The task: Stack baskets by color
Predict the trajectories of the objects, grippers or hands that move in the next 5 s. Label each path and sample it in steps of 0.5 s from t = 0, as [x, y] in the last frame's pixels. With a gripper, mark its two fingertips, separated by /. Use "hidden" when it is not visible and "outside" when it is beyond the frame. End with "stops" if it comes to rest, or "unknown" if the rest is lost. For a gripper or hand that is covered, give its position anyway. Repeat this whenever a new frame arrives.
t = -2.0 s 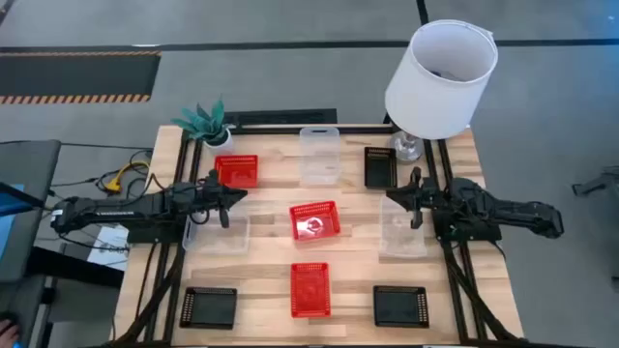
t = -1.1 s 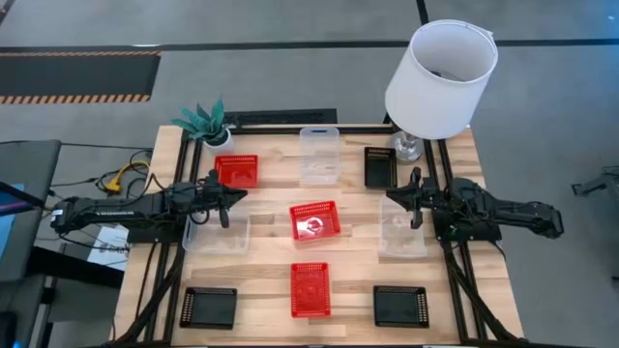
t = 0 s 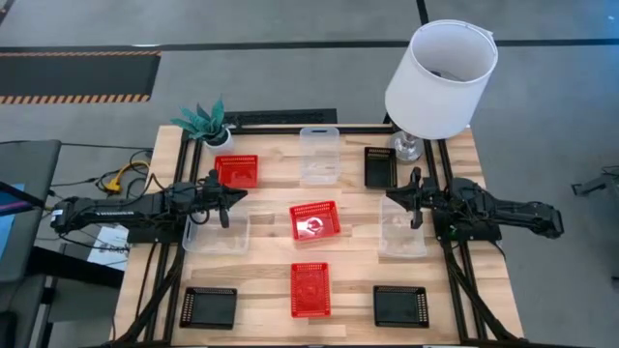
red plastic basket: [236, 171] [236, 171] [236, 171] [236, 171] [236, 171] [236, 171] [236, 171] [236, 172] [258, 182] [306, 202] [314, 208]
robot's left gripper: [248, 194]/[248, 194] [249, 198]/[249, 198] [250, 202]/[250, 202] [246, 186]/[246, 186] [242, 180]/[243, 185] [245, 179]/[245, 193] [246, 182]/[247, 193] [246, 189]/[246, 189] [268, 183]/[268, 183] [317, 214]/[317, 214] [330, 221]/[330, 221]
robot's right gripper: [385, 196]/[386, 192] [385, 196]/[386, 192] [387, 192]/[387, 189] [393, 184]/[393, 180] [380, 186]/[379, 182] [358, 196]/[357, 190] [352, 204]/[352, 191] [352, 204]/[352, 192] [357, 220]/[357, 213] [372, 238]/[371, 235] [379, 242]/[378, 239]

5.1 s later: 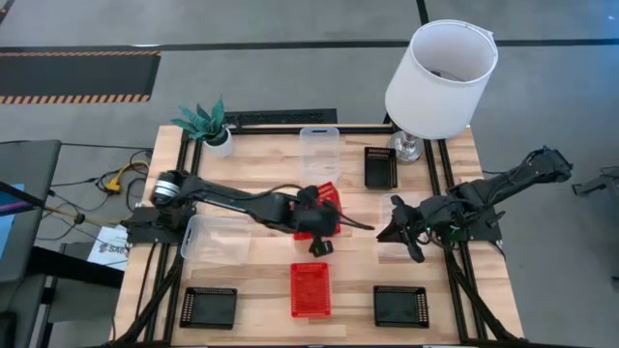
robot's left gripper: [331, 221]/[331, 221] [324, 228]/[324, 228] [322, 227]/[322, 227] [322, 227]/[322, 229] [322, 226]/[323, 231] [324, 226]/[325, 227] [321, 224]/[321, 224] [316, 223]/[316, 224] [317, 218]/[319, 229] [307, 250]/[305, 264] [309, 259]/[309, 272]

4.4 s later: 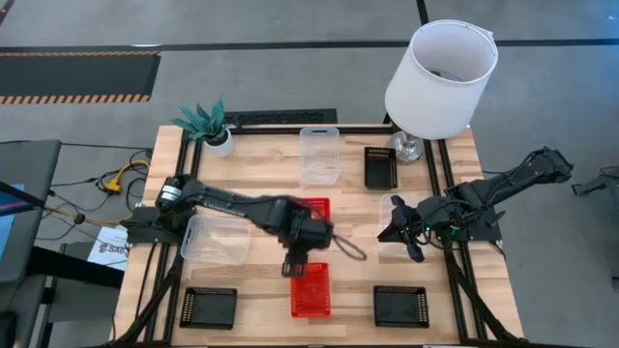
red plastic basket: [310, 289] [312, 289] [313, 290] [314, 290] [305, 230] [304, 207] [310, 212] [312, 215] [308, 215] stops
robot's left gripper: [305, 244]/[303, 258] [311, 259]/[311, 272] [309, 262]/[309, 272] [312, 265]/[312, 265] [287, 210]/[287, 210] [281, 208]/[281, 208] [287, 209]/[287, 209] [289, 215]/[289, 215] [287, 213]/[287, 213] [282, 213]/[292, 214] [279, 208]/[292, 215]
robot's right gripper: [379, 242]/[378, 238] [381, 242]/[380, 239] [384, 243]/[383, 240] [383, 243]/[383, 240] [379, 241]/[378, 238] [372, 227]/[371, 224] stops

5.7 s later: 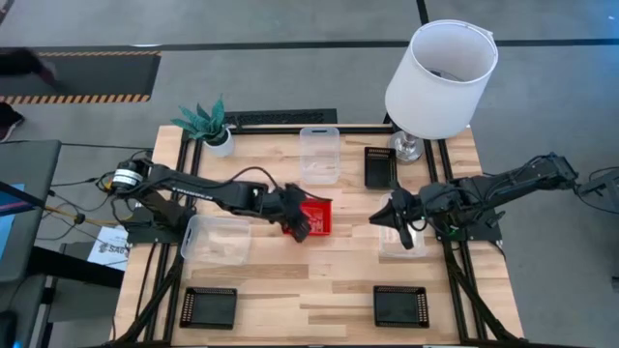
clear plastic container: [216, 240] [216, 240] [216, 240] [216, 240] [216, 240] [216, 240] [216, 240] [218, 240] [251, 207] [305, 152] [320, 127]
robot's left gripper: [309, 217]/[309, 217] [298, 209]/[298, 209] [297, 216]/[297, 216] [311, 205]/[311, 205] [310, 202]/[310, 208] [242, 203]/[241, 215] [230, 215]/[228, 227] [227, 218]/[226, 222] [237, 202]/[237, 202] [291, 137]/[291, 137] [303, 129]/[303, 129]
robot's right gripper: [370, 222]/[369, 219] [369, 221]/[369, 218] [365, 222]/[365, 218] [376, 222]/[376, 220] [380, 209]/[381, 207] [377, 203]/[380, 198] [377, 207]/[380, 201] stops

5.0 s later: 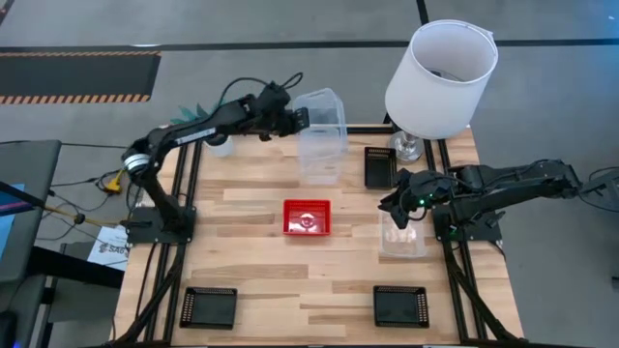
clear plastic container: [320, 127] [320, 136] [314, 141] [313, 144] stops
robot's left gripper: [303, 129]/[303, 129] [302, 137]/[302, 137] [294, 140]/[294, 140] [296, 140]/[296, 140] [293, 142]/[293, 142] [292, 142]/[296, 142] [292, 135]/[302, 134] [290, 133]/[299, 134] [289, 131]/[295, 132] [292, 136]/[296, 136] [300, 130]/[300, 130]

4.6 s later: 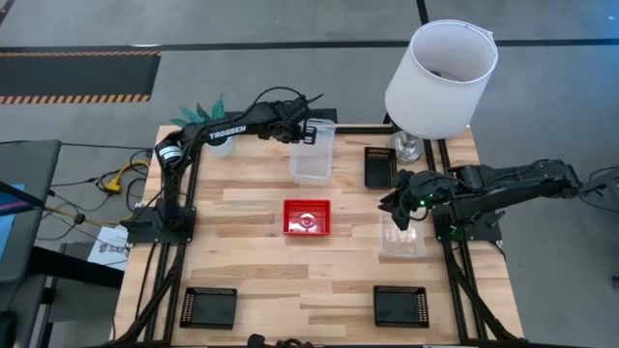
clear plastic container: [312, 150] [315, 145] [311, 149] [301, 154] [300, 162] [306, 156] stops
clear plastic container: [312, 157] [314, 157] [313, 158] [302, 161] [300, 166] [306, 160] stops
robot's left gripper: [294, 136]/[295, 136] [297, 131]/[297, 131] [293, 136]/[293, 136] [281, 139]/[281, 139] [279, 149]/[279, 149] [288, 143]/[288, 143] [287, 143]/[292, 143] [291, 127]/[305, 131] [312, 145]/[322, 160] [314, 157]/[321, 176] [308, 171]/[314, 188]
robot's right gripper: [378, 208]/[380, 202] [378, 208]/[380, 202] [378, 208]/[380, 202] [378, 208]/[380, 202] [378, 208]/[381, 202] [380, 209]/[382, 203] [380, 209]/[382, 203] [388, 219]/[390, 213] [416, 223]/[423, 220] [416, 227]/[429, 224] [418, 235]/[432, 234]

